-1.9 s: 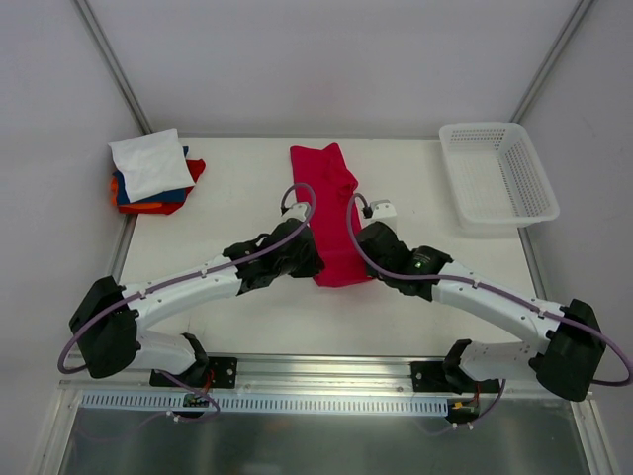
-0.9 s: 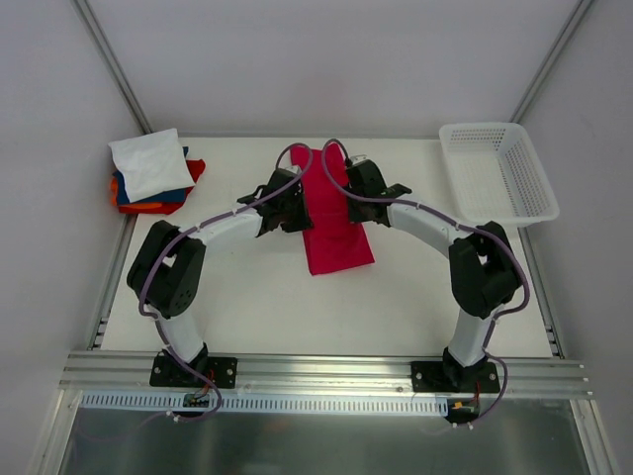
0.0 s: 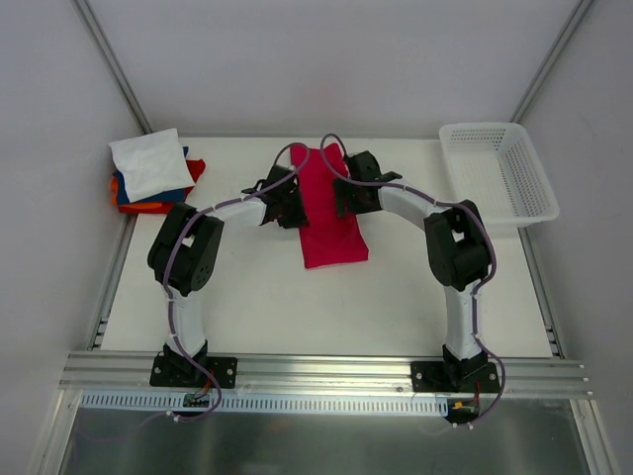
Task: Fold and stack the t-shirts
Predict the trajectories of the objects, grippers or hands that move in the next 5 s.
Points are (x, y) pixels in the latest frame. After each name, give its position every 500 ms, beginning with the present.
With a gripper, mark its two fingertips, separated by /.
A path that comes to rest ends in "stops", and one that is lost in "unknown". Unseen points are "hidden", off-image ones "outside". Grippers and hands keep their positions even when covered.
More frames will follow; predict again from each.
crimson t-shirt: (327, 206) (327, 206) (327, 206) (327, 206) (327, 206) (327, 206) (326, 216) (323, 232) (322, 237) (321, 238) (302, 244)
robot's left gripper: (304, 224)/(308, 223) (284, 231)/(313, 224) (294, 254)/(324, 251) (306, 250)/(338, 248) (323, 237)/(324, 237) (325, 251)/(326, 251) (322, 266)/(323, 266) (321, 291)/(321, 291) stops
robot's right gripper: (341, 214)/(364, 210) (348, 209)/(380, 204) (362, 236)/(362, 236) (354, 242)/(354, 242) (351, 243)/(351, 243) (351, 245)/(351, 245) (351, 263)/(351, 263) (350, 286)/(350, 286) (341, 271)/(341, 271) (336, 276)/(336, 276) (326, 266)/(326, 266)

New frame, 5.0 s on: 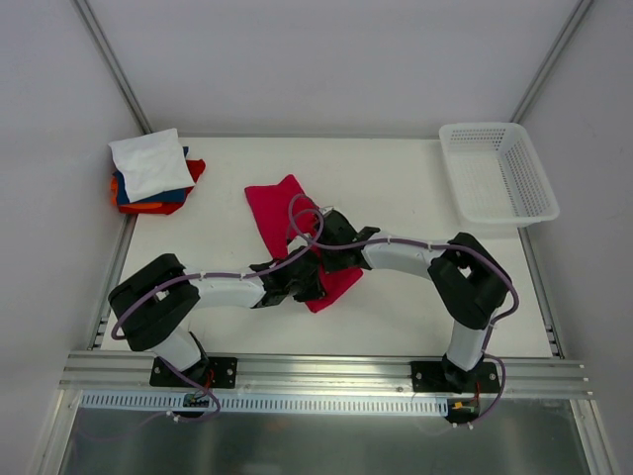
crimson t-shirt: (303, 243) (298, 244) (298, 245) (298, 245) (298, 245) (298, 244) (298, 244) (301, 248) (303, 252) (302, 258) (299, 260)
robot's left gripper: (325, 293)/(325, 293) (329, 294)/(329, 294) (330, 295)/(331, 294) (331, 294)/(332, 294) (332, 295)/(333, 295) (331, 294)/(332, 294) (331, 293)/(332, 293) (332, 301)/(333, 301) (326, 307)/(327, 307) (321, 315)/(321, 314) (298, 318)/(302, 318)
robot's right gripper: (327, 266)/(327, 266) (327, 259)/(327, 259) (324, 257)/(324, 257) (327, 266)/(327, 266) (324, 267)/(324, 267) (322, 267)/(322, 267) (320, 269)/(320, 269) (330, 255)/(330, 255) (343, 244)/(343, 244) (341, 230)/(341, 230) (357, 243)/(357, 243)

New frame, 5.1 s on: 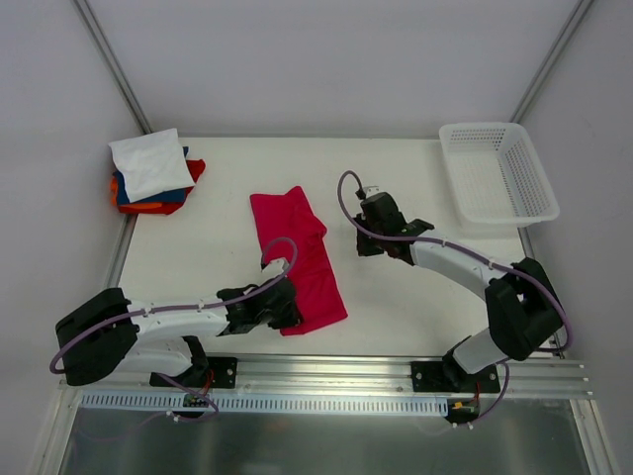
crimson t-shirt: (298, 260) (289, 261) stops
robot's left gripper: (298, 319)/(301, 318) (272, 317)/(303, 311) (258, 303)/(289, 298) (231, 291)/(262, 284) (215, 295)/(244, 286) (213, 296)/(242, 286) (212, 297)/(241, 286) (212, 297)/(241, 287) (212, 297)/(241, 287) (212, 298)/(242, 287) (215, 304)/(246, 293)
robot's right gripper: (358, 247)/(358, 247) (355, 271)/(357, 270) (339, 278)/(343, 276) (313, 281)/(317, 279) (288, 281)/(290, 280) (283, 291)/(284, 291) (282, 295)/(283, 294) (279, 280)/(279, 280) (293, 253)/(293, 253) (320, 223)/(323, 222) (327, 270)/(338, 266)

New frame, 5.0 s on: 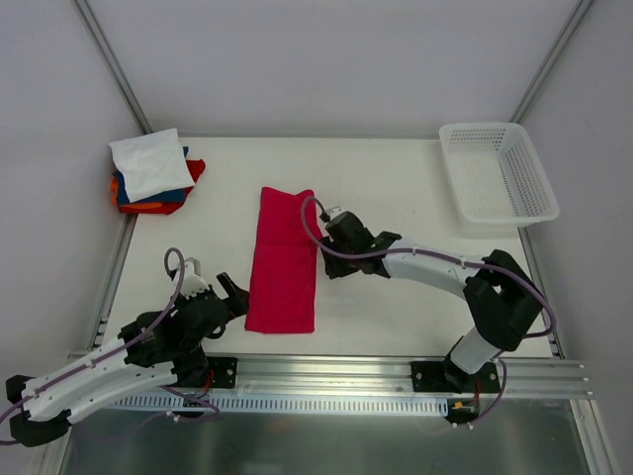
crimson t-shirt: (285, 261) (285, 261) (285, 261) (285, 261) (285, 261) (285, 261) (285, 260) (284, 245) (287, 227) (289, 222) (289, 216)
robot's left gripper: (215, 304)/(247, 293) (223, 312)/(253, 300) (228, 317)/(258, 306) (235, 317)/(262, 306) (247, 320)/(266, 310) (254, 321)/(258, 319) (257, 315)/(258, 314) (264, 282)/(265, 282) (260, 249)/(261, 249) (265, 219)/(266, 219) (267, 195)/(268, 195)
robot's right gripper: (327, 270)/(338, 266) (314, 307)/(330, 299) (306, 322)/(320, 314) (303, 326)/(316, 319) (304, 326)/(315, 320) (309, 324)/(309, 323) (309, 320)/(309, 320) (312, 289)/(312, 289) (320, 244)/(320, 244) (322, 212)/(322, 212) (320, 186)/(320, 186)

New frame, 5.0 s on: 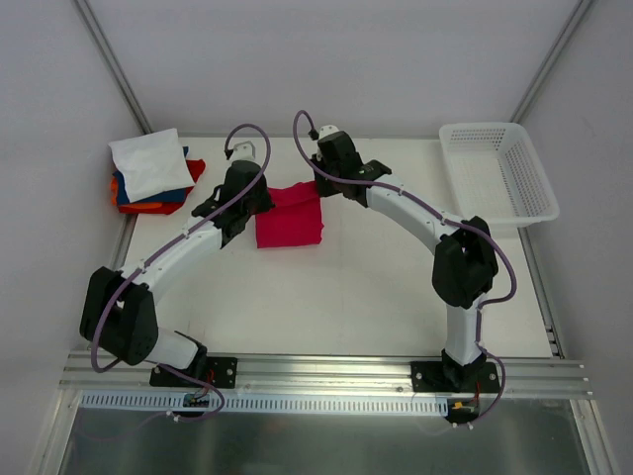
crimson t-shirt: (289, 216) (289, 213) (283, 210) (275, 206) stops
robot's left gripper: (267, 195)/(268, 195) (267, 188)/(268, 188) (255, 187)/(256, 187) (231, 196)/(261, 186) (230, 174)/(262, 164) (247, 216)/(276, 207) (253, 219)/(280, 209) (253, 225)/(277, 213) (252, 229)/(271, 214) (232, 221)/(255, 206) (218, 234)/(245, 218)
robot's right gripper: (320, 186)/(320, 186) (320, 184)/(320, 184) (309, 188)/(337, 183) (334, 215)/(364, 212) (348, 221)/(379, 219) (350, 242)/(382, 240) (356, 242)/(388, 241) (356, 247)/(389, 246) (355, 250)/(388, 249) stops

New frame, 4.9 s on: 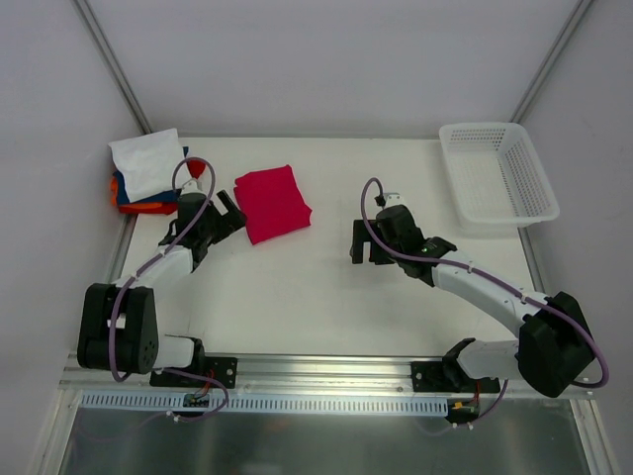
crimson t-shirt: (273, 204) (274, 204) (276, 204) (282, 204) (287, 203) (286, 199) (268, 181) (236, 153) (210, 142) (192, 142) (174, 142)
robot's left gripper: (218, 231)/(244, 215) (226, 226)/(251, 211) (239, 215)/(258, 198) (256, 210)/(266, 199) (265, 211)/(266, 210) (263, 206)/(264, 206) (251, 163)/(252, 163) (220, 141)/(221, 140) (203, 117)/(204, 116) (163, 127)/(164, 127) (144, 131)/(145, 131)
robot's right gripper: (352, 252)/(384, 250) (352, 249)/(385, 247) (353, 248)/(385, 246) (353, 248)/(385, 246) (354, 247)/(387, 245) (354, 248)/(387, 247) (357, 247)/(389, 245) stops

